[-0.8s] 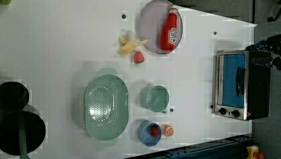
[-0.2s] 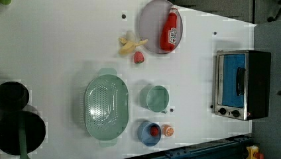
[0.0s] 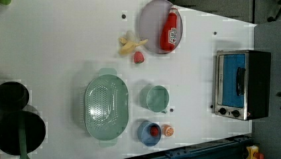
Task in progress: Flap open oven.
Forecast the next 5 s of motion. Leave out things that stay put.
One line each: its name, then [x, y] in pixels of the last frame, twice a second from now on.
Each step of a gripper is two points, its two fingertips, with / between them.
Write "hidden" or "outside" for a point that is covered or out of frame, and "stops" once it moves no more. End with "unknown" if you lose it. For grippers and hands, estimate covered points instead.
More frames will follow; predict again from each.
blue oven door with black handle: [232, 81] [232, 81] [232, 81] [232, 81] [232, 81] [232, 81] [232, 81] [230, 81] [228, 81] [220, 80] [214, 80]
robot gripper: [277, 94]/[278, 96] [258, 100]/[258, 103] [255, 93]/[255, 95] [252, 88]/[253, 90] [252, 86]/[252, 89] [247, 84]/[248, 87] [242, 83]/[242, 86] [236, 83]/[237, 85] [230, 82]/[230, 85] [215, 81]/[216, 84] [206, 81]/[206, 84]

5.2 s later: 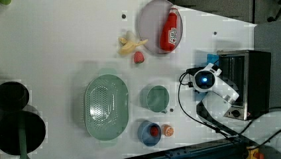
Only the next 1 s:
robot gripper: [202, 81]/[203, 84] [203, 80]/[203, 83] [211, 73]/[212, 75]

